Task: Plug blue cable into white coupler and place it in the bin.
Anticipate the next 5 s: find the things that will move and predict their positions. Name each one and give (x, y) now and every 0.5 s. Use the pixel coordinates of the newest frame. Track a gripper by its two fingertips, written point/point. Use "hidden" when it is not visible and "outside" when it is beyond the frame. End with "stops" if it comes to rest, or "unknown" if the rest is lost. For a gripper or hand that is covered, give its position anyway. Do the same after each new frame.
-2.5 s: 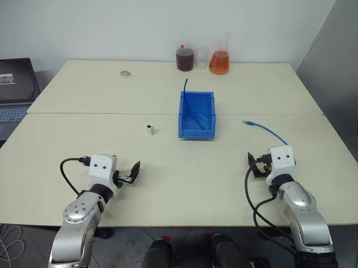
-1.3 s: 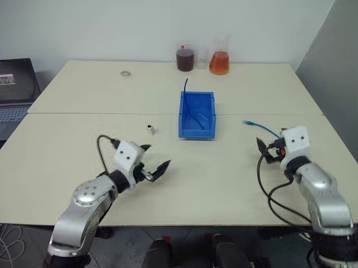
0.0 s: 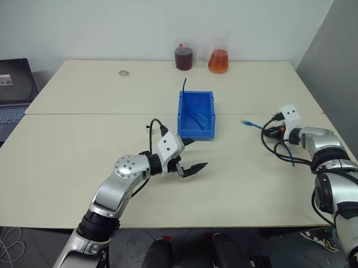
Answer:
blue ethernet cable: (275, 136) (268, 155) (225, 178) (202, 175) (201, 174) (201, 174) (201, 174) (202, 174) (203, 175) (216, 148) (245, 102)
left gripper: (195, 141)/(208, 163) (175, 146)/(191, 166) (140, 169)/(161, 185) (137, 184)/(158, 200) (136, 176)/(157, 192) (133, 164)/(151, 179) (156, 159)/(161, 180) (165, 162)/(165, 180) (166, 168)/(167, 174) (179, 152)/(181, 156) (200, 122)/(203, 126)
right gripper: (263, 133)/(265, 130) (257, 149)/(259, 147) (208, 170)/(209, 167) (187, 170)/(188, 167) (192, 175)/(197, 160) (206, 177)/(210, 155) (210, 183)/(212, 159) (212, 181)/(216, 158) (213, 180)/(218, 157) (210, 173)/(217, 151) (208, 145)/(216, 134)

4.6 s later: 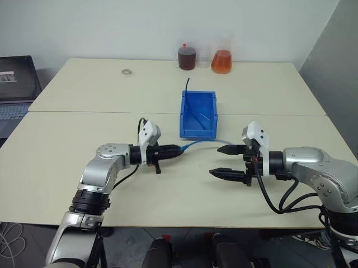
blue ethernet cable: (220, 141) (252, 92) (258, 100) (264, 108) (262, 109) (259, 109) (257, 104) (250, 103) (254, 101) (257, 101) (255, 104)
white coupler: hidden hidden hidden (150, 130) (150, 130) hidden (150, 129) (152, 129) (153, 129) (152, 128) (162, 139)
left gripper: (182, 147)/(184, 151) (205, 116)/(208, 120) (207, 125)/(211, 128) (211, 131)/(213, 135) (211, 131)/(214, 135) (197, 133)/(203, 141) (149, 147)/(167, 157) (130, 136)/(149, 143) (142, 127)/(159, 135) (147, 126)/(158, 131) (161, 138)/(167, 143)
right gripper: (209, 171)/(216, 150) (208, 139)/(216, 130) (209, 133)/(216, 126) (209, 131)/(214, 125) (210, 129)/(211, 127) (208, 130)/(210, 128) (208, 123)/(210, 121) (202, 121)/(204, 118) (205, 118)/(206, 116) (207, 118)/(209, 116) (207, 125)/(208, 122)

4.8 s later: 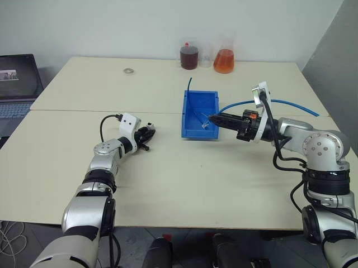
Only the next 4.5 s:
blue ethernet cable: (258, 102) (252, 109) (234, 130) (230, 139) (228, 140) (226, 142) (225, 144) (226, 143) (227, 111) (226, 85)
white coupler: (150, 127) (179, 157) (194, 173) (194, 175) (194, 175) (195, 176) (194, 177) (194, 177) (194, 145) (196, 117)
left gripper: (149, 127)/(156, 130) (179, 154)/(183, 162) (192, 170)/(196, 179) (192, 173)/(196, 181) (192, 173)/(196, 182) (192, 173)/(197, 182) (192, 174)/(197, 182) (185, 167)/(190, 182) (176, 147)/(186, 167) (175, 136)/(190, 154)
right gripper: (208, 118)/(210, 116) (204, 135)/(206, 132) (193, 161)/(194, 156) (194, 169)/(194, 164) (193, 171)/(193, 166) (193, 173)/(192, 168) (192, 174)/(192, 168) (193, 173)/(193, 167) (194, 137)/(194, 133) (197, 108)/(197, 106)

